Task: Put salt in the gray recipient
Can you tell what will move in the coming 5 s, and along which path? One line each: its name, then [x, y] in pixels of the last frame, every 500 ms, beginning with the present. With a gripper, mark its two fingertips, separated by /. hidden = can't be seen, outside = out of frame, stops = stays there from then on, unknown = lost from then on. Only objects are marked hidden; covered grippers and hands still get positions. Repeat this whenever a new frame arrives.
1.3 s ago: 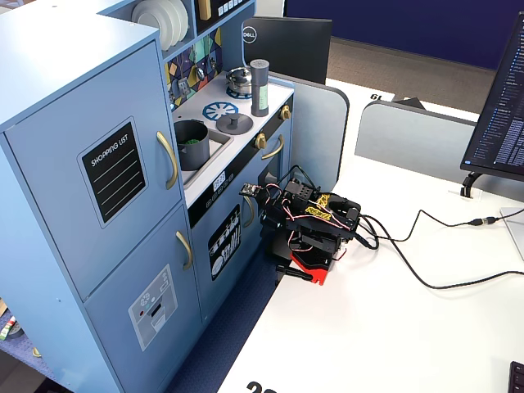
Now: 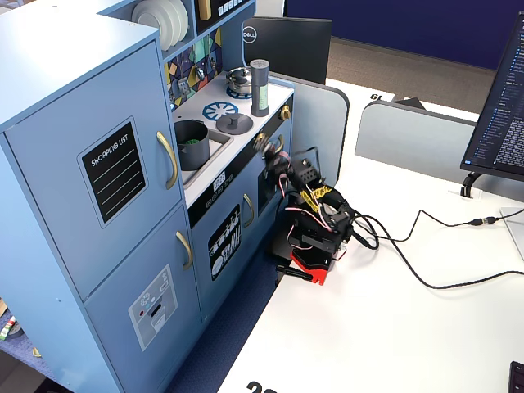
gray salt shaker: [260, 88] [260, 88] [260, 88] [260, 88] [255, 87] [228, 80] [197, 100] [184, 103] [182, 101] [180, 96] [205, 80]
black robot gripper: [264, 179]/[269, 179] [257, 120]/[275, 120] [247, 97]/[272, 94] [239, 90]/[264, 84] [242, 84]/[261, 83] [218, 70]/[233, 83] [184, 83]/[185, 111] [185, 91]/[175, 115] [186, 90]/[174, 113] [185, 87]/[173, 108] [201, 70]/[207, 87]

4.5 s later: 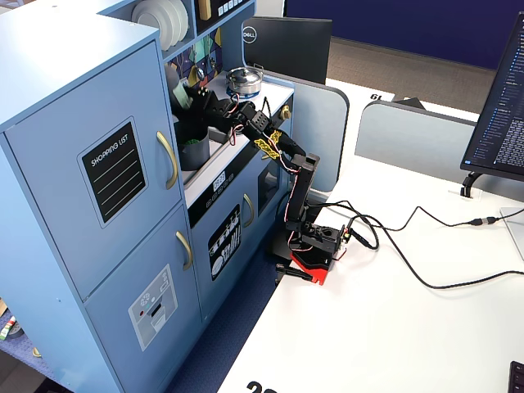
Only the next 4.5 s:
gray salt shaker: [180, 96] [205, 80] [241, 75] [265, 83] [262, 86] stops
black robot gripper: [185, 87]/[173, 108] [201, 70]/[207, 87] [231, 67]/[248, 75] [251, 78]/[272, 78] [250, 83]/[271, 83] [252, 90]/[274, 88] [254, 96]/[277, 94] [255, 154]/[270, 152] [256, 229]/[261, 228] [261, 234]/[264, 233]

